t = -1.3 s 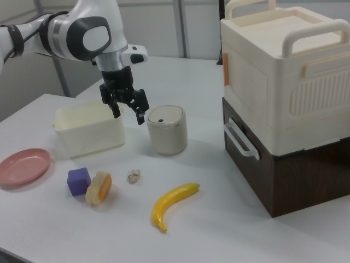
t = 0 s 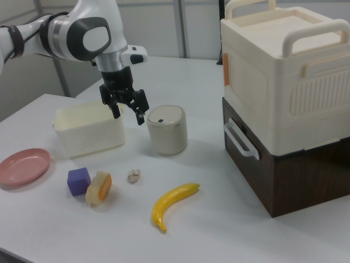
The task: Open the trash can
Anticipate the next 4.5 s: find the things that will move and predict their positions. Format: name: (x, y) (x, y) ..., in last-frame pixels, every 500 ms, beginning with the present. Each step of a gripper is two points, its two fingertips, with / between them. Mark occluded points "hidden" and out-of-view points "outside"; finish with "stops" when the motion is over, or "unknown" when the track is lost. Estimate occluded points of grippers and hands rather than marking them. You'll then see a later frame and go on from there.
small beige trash can: (167, 130) (167, 130) (167, 130) (167, 130) (167, 130) (167, 130) (167, 130) (168, 130) (168, 125) (168, 121)
gripper: (141, 123)/(120, 117) (141, 123)/(119, 117) (141, 124)/(119, 118) (141, 125)/(119, 119) (141, 126)/(125, 122) (143, 117)/(143, 117) (157, 107)/(157, 107) (165, 114)/(165, 114) (167, 108)/(166, 108) (150, 108)/(136, 105)

